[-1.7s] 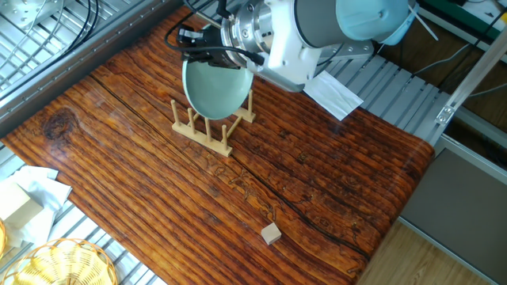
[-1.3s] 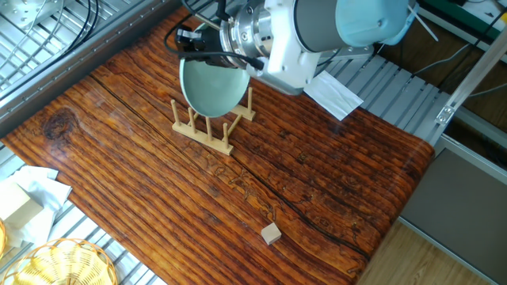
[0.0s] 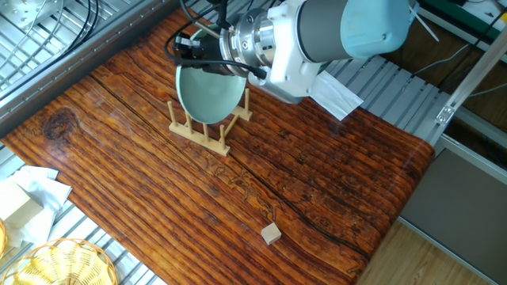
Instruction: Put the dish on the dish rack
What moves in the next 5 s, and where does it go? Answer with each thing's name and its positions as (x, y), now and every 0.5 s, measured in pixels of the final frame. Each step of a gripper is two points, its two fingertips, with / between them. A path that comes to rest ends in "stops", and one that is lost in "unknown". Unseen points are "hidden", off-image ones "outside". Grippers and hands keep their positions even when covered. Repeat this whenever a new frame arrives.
wooden dish rack: (210, 116) (208, 116) (206, 116) (204, 115) (203, 114) (203, 114) (203, 114) (201, 110) stops

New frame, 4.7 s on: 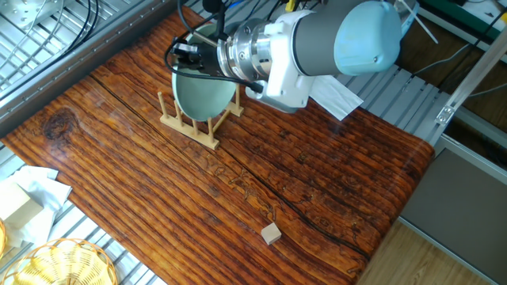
pale green dish: (205, 72) (202, 76) (197, 82) (195, 76) (195, 70) (198, 70) (199, 77) (198, 82) stops
gripper: (173, 58)/(172, 58) (167, 63)/(166, 63) (163, 70)/(163, 69) (160, 72)/(160, 72) (160, 60)/(160, 59) (164, 59)/(164, 58) (170, 66)/(169, 66) (167, 73)/(167, 73) (163, 74)/(162, 74) stops

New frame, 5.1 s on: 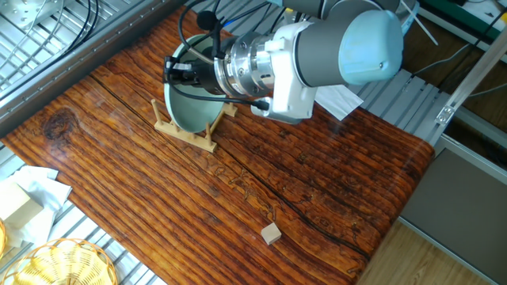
pale green dish: (195, 83) (195, 80) (195, 77) (194, 73) (193, 72) stops
gripper: (163, 75)/(163, 75) (162, 71)/(161, 71) (162, 67)/(161, 67) (160, 61)/(160, 61) (160, 61)/(160, 60) (161, 61)/(160, 61) (161, 62)/(161, 61) (158, 57)/(158, 57) (158, 56)/(158, 56) (160, 55)/(159, 54) (162, 59)/(162, 59)

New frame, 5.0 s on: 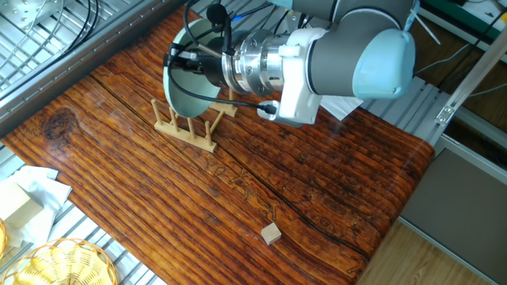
pale green dish: (193, 68) (196, 77) (197, 83) (194, 88) (191, 90) (192, 90) (193, 90) (194, 90) (196, 92) (198, 93) (199, 97)
gripper: (162, 58)/(161, 58) (164, 65)/(163, 64) (165, 72)/(164, 72) (163, 78)/(163, 78) (163, 82)/(163, 82) (164, 81)/(163, 81) (168, 83)/(163, 81) (172, 81)/(165, 79) (176, 80)/(167, 77) (179, 80)/(169, 76) (184, 81)/(173, 77)

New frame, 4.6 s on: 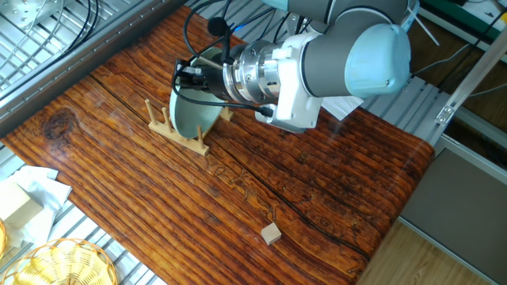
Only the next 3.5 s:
pale green dish: (198, 93) (199, 98) (201, 103) (202, 107) stops
gripper: (179, 80)/(169, 76) (186, 82)/(175, 78) (192, 85)/(181, 81) (199, 89)/(181, 82) (213, 87)/(198, 82) (238, 77)/(238, 77) (256, 76)/(255, 75) (255, 94)/(255, 93)

